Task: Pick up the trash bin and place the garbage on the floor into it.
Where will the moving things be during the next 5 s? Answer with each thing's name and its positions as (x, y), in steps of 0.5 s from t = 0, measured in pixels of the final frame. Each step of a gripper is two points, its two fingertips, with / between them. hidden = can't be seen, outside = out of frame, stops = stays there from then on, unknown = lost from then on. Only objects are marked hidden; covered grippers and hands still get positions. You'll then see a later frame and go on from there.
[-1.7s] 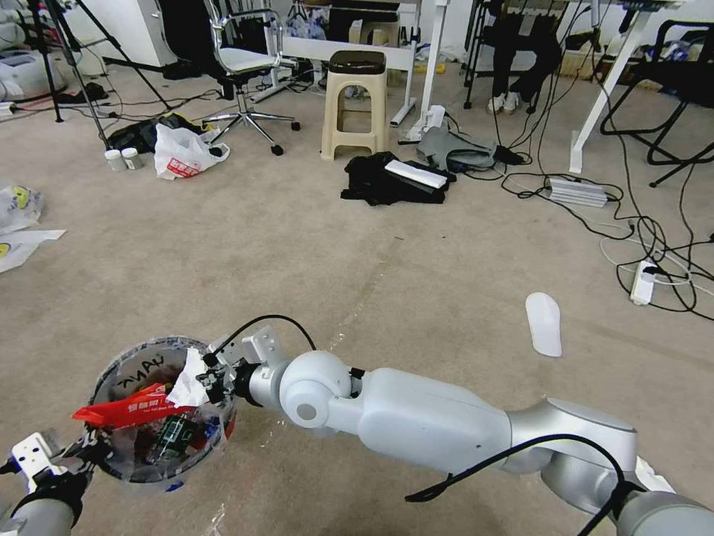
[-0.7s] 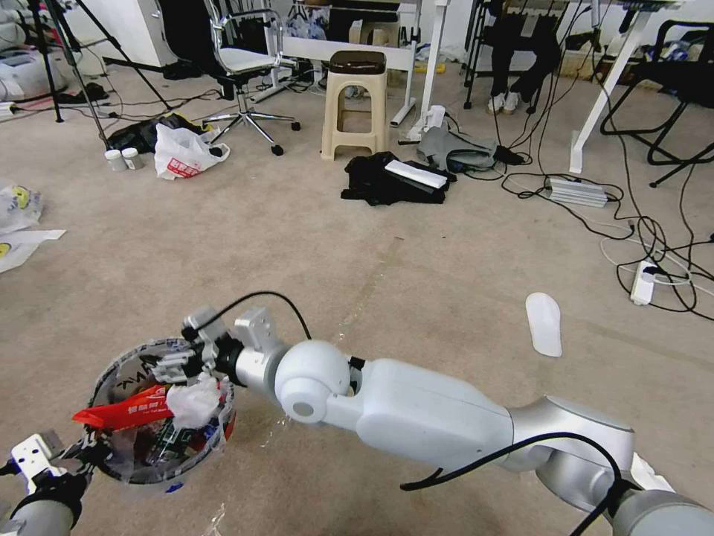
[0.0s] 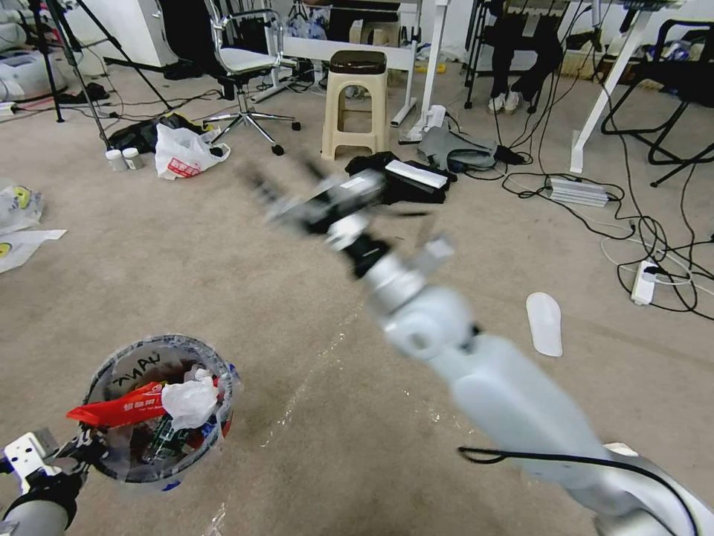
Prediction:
long white paper towel: (638, 473) (637, 473) (637, 475) (638, 478) (609, 456) (569, 427) (544, 409) (536, 404) (519, 395) (484, 378) (470, 371)
robot's right gripper: (293, 153)/(244, 168) (575, 144)/(518, 149) (630, 216)/(567, 210) (612, 228)/(551, 221) (604, 233)/(544, 227) (603, 234)/(543, 229) (602, 235)/(542, 230) (594, 237)/(535, 232) (592, 239)/(534, 235) (590, 239)/(531, 236) (587, 241)/(527, 240)

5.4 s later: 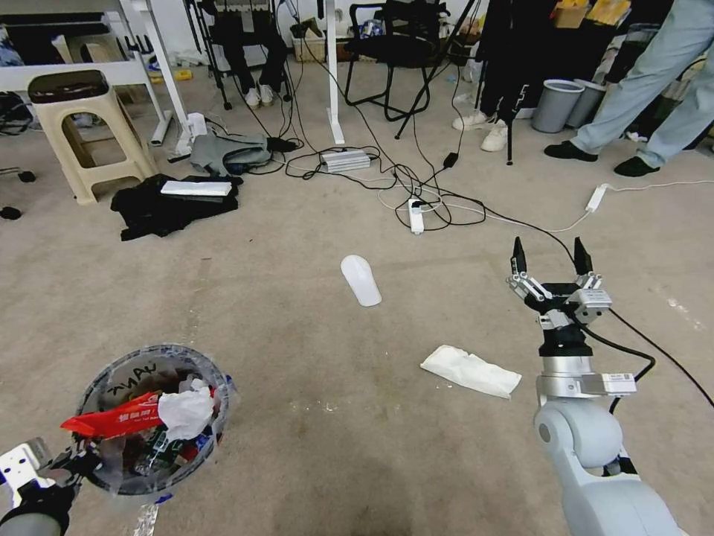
long white paper towel: (470, 371) (471, 374) (476, 390) (476, 390) (478, 393) (488, 430) (491, 439) stops
robot's left gripper: (95, 426)/(95, 425) (96, 425)/(96, 424) (96, 426)/(96, 426) (96, 425)/(97, 425) (97, 425)/(97, 425) (98, 426)/(99, 426) (98, 426)/(99, 425) (102, 426)/(102, 426) (103, 426)/(103, 425) (110, 425)/(111, 425) (112, 425)/(112, 425)
robot's right gripper: (581, 242)/(521, 240) (580, 242)/(521, 241) (578, 243)/(519, 242) (577, 241)/(518, 242) (574, 241)/(516, 242) (573, 241)/(515, 242) (562, 248)/(507, 248) (473, 356)/(431, 350) (456, 365)/(416, 359) (501, 390)/(463, 370) (511, 416)/(473, 392)

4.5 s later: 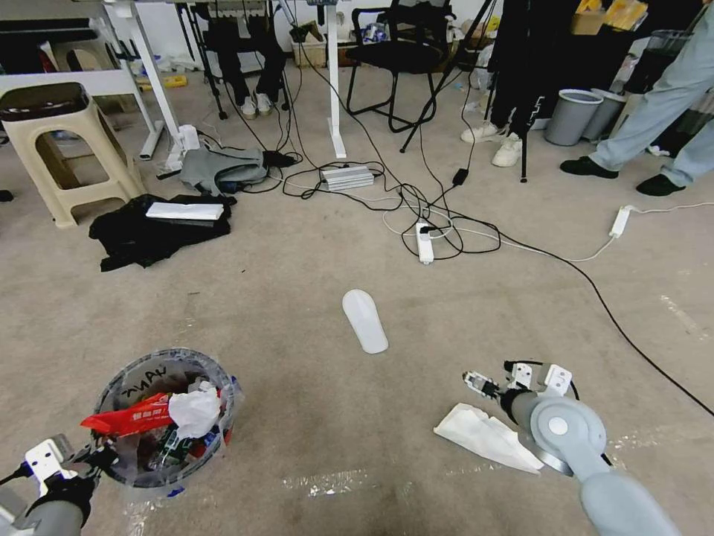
robot's right gripper: (501, 390)/(463, 370) (511, 416)/(473, 392) (515, 419)/(475, 398) (544, 417)/(499, 417) (528, 416)/(491, 437) (505, 423)/(472, 448) (511, 438)/(480, 460) (512, 436)/(482, 455) (507, 436)/(488, 448) (499, 440)/(489, 447) (494, 442)/(492, 443)

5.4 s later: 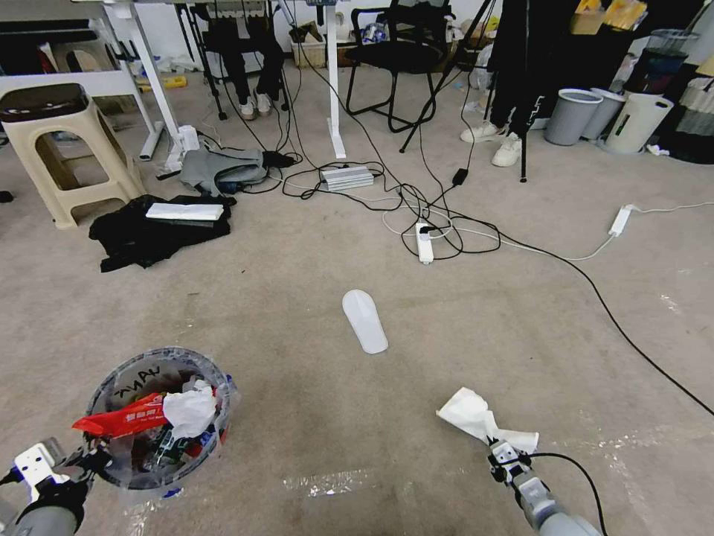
lined trash bin: (161, 422) (162, 421) (168, 419) (178, 416) (186, 413) (178, 414) (176, 410) (175, 409) (174, 413) stops
crumpled white tissue: (190, 410) (191, 409) (197, 408) (208, 406) (217, 404) (210, 405) (209, 400) (208, 398) (206, 402) stops
long white paper towel: (483, 423) (466, 364) (410, 271) (316, 213) (183, 247) (131, 326) (141, 358) (136, 383) (138, 395) (138, 401) (131, 402)
robot's left gripper: (104, 427)/(104, 427) (105, 425)/(105, 425) (111, 421)/(112, 421) (131, 414)/(132, 413) (134, 414)/(134, 413) (128, 413)/(128, 413) (122, 411)/(123, 410) stops
robot's right gripper: (490, 439)/(490, 439) (471, 380)/(471, 380) (423, 290)/(423, 290) (324, 228)/(324, 228) (172, 275)/(172, 276) (156, 353)/(156, 353) (167, 379)/(167, 379) (160, 405)/(160, 405) (165, 415)/(165, 415) stops

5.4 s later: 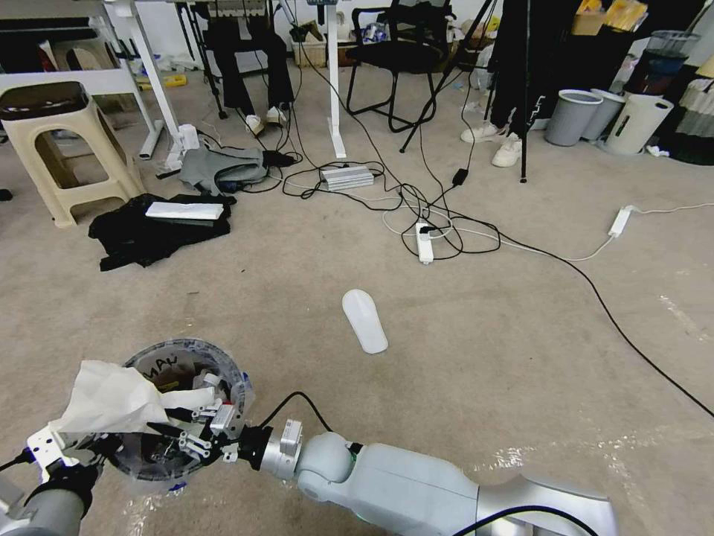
crumpled white tissue: (209, 403) (209, 404) (209, 406) (209, 414) stops
robot's right gripper: (164, 410)/(156, 423) (178, 395)/(150, 439) (186, 387)/(155, 435) (183, 367)/(151, 415) (190, 305)/(152, 351) (311, 208)/(273, 240) (451, 163)/(409, 175) (580, 204)/(522, 207) (611, 245)/(542, 248) (600, 251)/(532, 254) (600, 251)/(532, 255)

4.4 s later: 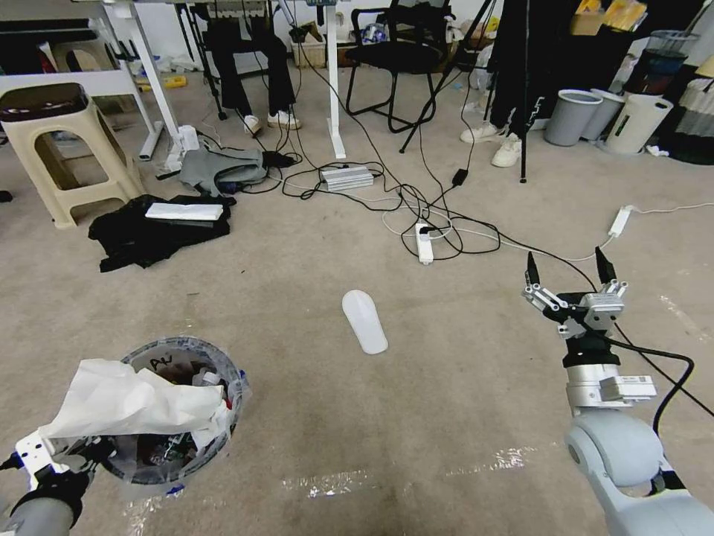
robot's right gripper: (600, 251)/(532, 255) (599, 251)/(532, 255) (594, 254)/(529, 258) (588, 253)/(523, 258) (587, 253)/(523, 257) (578, 252)/(515, 257) (575, 250)/(514, 255) (577, 250)/(516, 255) (578, 250)/(517, 254) (544, 276)/(498, 272) (470, 315)/(437, 322)

